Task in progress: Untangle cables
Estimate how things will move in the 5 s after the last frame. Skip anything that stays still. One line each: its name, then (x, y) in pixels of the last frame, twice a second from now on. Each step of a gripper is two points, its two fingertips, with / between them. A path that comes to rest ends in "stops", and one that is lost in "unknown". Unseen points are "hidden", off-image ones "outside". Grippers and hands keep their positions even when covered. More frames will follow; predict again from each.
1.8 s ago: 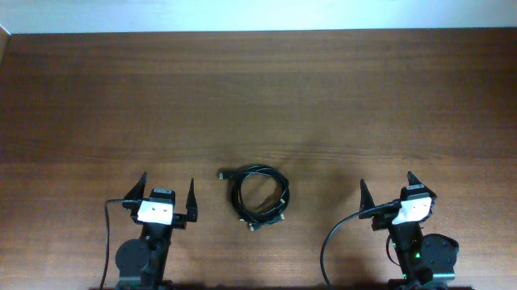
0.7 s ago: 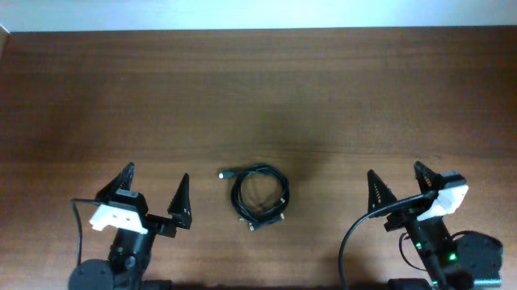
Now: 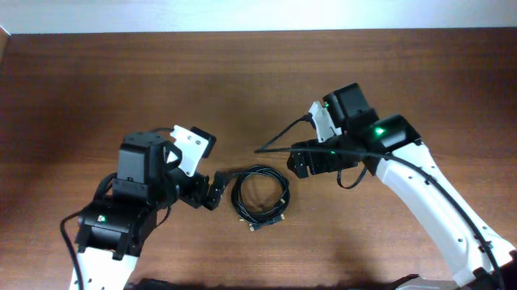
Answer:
black cable: (260, 196) (257, 197) (259, 195) (273, 182) (277, 182) (280, 182) (290, 168) (297, 153) (275, 166) (258, 161) (249, 155)
black cable: (260, 196) (257, 197) (259, 195) (273, 182) (277, 182) (280, 182) (290, 171) (296, 160) (272, 177) (255, 172) (246, 166)
black cable: (258, 193) (255, 195) (257, 193) (273, 182) (277, 182) (280, 182) (290, 168) (296, 152) (272, 163) (254, 158) (245, 153)
robot's left gripper: (192, 154)/(230, 175) (188, 151)/(227, 171) (188, 151)/(227, 171) (192, 151)/(230, 173) (175, 149)/(217, 164) (175, 150)/(217, 166) (175, 151)/(218, 166) (201, 145)/(230, 160) (254, 156)/(255, 156) (210, 164)/(211, 164) (227, 146)/(227, 147)
robot's right gripper: (290, 162)/(321, 157) (285, 183)/(304, 191) (280, 175)/(280, 175) (303, 141)/(323, 138) (285, 171)/(292, 169) (286, 158)/(307, 152) (302, 164)/(302, 164) (291, 137)/(291, 137) (288, 162)/(288, 162) (361, 131)/(361, 131) (266, 145)/(279, 131)

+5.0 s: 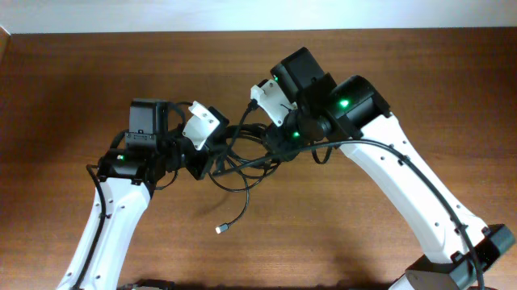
black cable: (249, 155) (265, 155) (267, 170) (270, 185) (278, 182) (277, 183) (276, 184) (277, 183) (291, 166) (390, 113) (477, 124)
black cable: (246, 166) (261, 165) (263, 180) (265, 195) (265, 197) (265, 197) (265, 197) (265, 198) (270, 198) (283, 199) (283, 200)
black cable: (245, 153) (260, 151) (255, 152) (250, 153) (238, 173) (233, 177) (231, 189) (233, 205) (239, 205) (254, 205) (254, 205)
robot's left gripper: (227, 146)/(227, 147) (244, 148)/(245, 148) (223, 134)/(246, 161) (226, 141)/(247, 166) (189, 115)/(227, 147) (188, 120)/(226, 151) (176, 117)/(216, 141) (178, 117)/(217, 141) (181, 119)/(220, 144) (207, 127)/(236, 153) (208, 135)/(235, 159)
robot's right gripper: (266, 145)/(279, 131) (312, 130)/(312, 130) (294, 143)/(294, 143) (295, 106)/(300, 103) (373, 101)/(426, 109) (257, 169)/(296, 172) (302, 156)/(338, 177) (279, 186)/(301, 217) (279, 181)/(279, 181) (418, 58)/(418, 58) outside

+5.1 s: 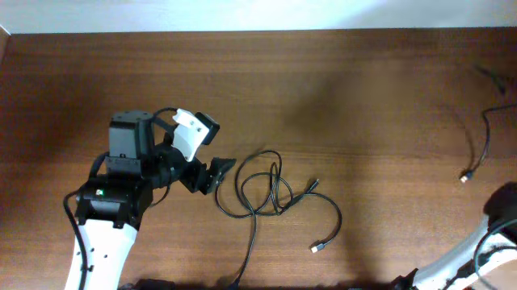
black cable: (490, 129) (505, 184) (505, 193) (505, 193) (505, 193) (505, 193) (505, 193) hidden hidden (505, 193) (505, 193)
black cable: (283, 200) (283, 200) (283, 200) (283, 200) (283, 200) (281, 195) (271, 172) (274, 162) (278, 155) (368, 77) (438, 93)
black cable: (254, 205) (254, 205) (254, 205) (254, 205) (254, 205) (252, 201) (244, 178) (241, 173) (242, 169) (221, 135) (230, 144)
robot's left gripper: (208, 139)/(234, 162) (210, 144)/(233, 164) (204, 139)/(235, 167) (165, 123)/(207, 141) (132, 123)/(179, 128) (140, 124)/(185, 130) (150, 123)/(193, 132) (223, 128)/(242, 152) (265, 151)/(265, 151) (190, 127)/(190, 127) (206, 130)/(206, 130)
robot's right gripper: outside outside (454, 71)/(491, 91) (320, 155)/(362, 139) (263, 211)/(302, 195) (281, 191)/(281, 191) (279, 122)/(280, 122) (285, 141)/(285, 141) (278, 149)/(279, 149) (490, 82)/(490, 82) (500, 46)/(500, 46)

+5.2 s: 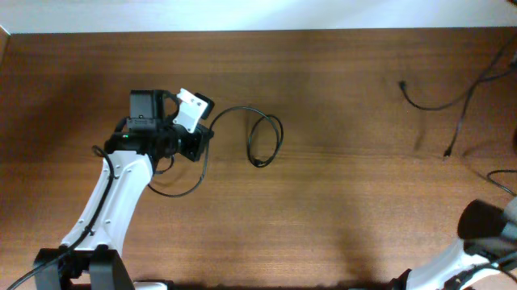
black cable: (462, 98) (489, 145) hidden (498, 150) (498, 150) (498, 150) hidden (498, 150) (498, 150) (498, 150) hidden
black cable: (233, 147) (242, 159) (248, 165) (251, 172) (249, 173) (247, 175) (273, 157) (355, 146) (386, 152) (384, 155) (378, 160)
robot's left gripper: (214, 135)/(214, 135) (236, 150)/(236, 150) (217, 97)/(226, 106) (183, 87)/(217, 108) (180, 92)/(217, 114) (180, 94)/(216, 115) (180, 94)/(217, 116) (180, 95)/(217, 117) (183, 97)/(219, 118) stops
robot's right gripper: outside outside (345, 83)/(386, 74) (286, 165)/(322, 149) (287, 182)/(310, 175) (301, 179)/(302, 179) (348, 86)/(348, 86) outside (507, 125)/outside (445, 117)/(463, 154) (413, 161)/(428, 187)

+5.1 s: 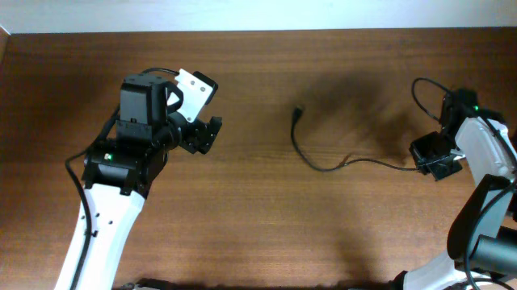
black cable: (376, 161) (496, 170) (491, 165) (480, 155) stops
robot's left gripper: (185, 99)/(220, 120) (186, 99)/(221, 121) (185, 100)/(221, 122) (186, 99)/(221, 122) (157, 115)/(203, 145) (150, 123)/(199, 155) (150, 123)/(200, 155) (150, 123)/(200, 155) (150, 125)/(200, 156) (155, 115)/(206, 148) (211, 109)/(248, 150)
robot's right gripper: (418, 169)/(419, 169) outside outside (490, 54)/outside outside/(468, 274) outside (375, 193)/(425, 174) (397, 178)/(441, 184) (402, 178)/(443, 189) (374, 180)/(415, 181) (374, 180)/(415, 181)

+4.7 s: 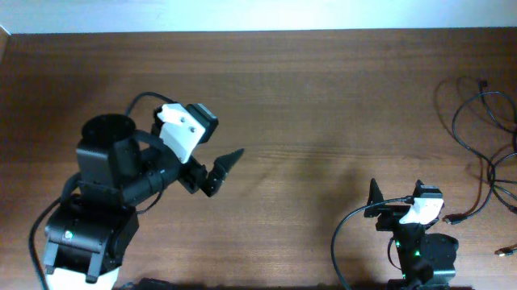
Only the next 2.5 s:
robot's left gripper: (205, 115)/(243, 152) (201, 114)/(244, 161) (164, 159)/(213, 179) (154, 172)/(198, 183) stops

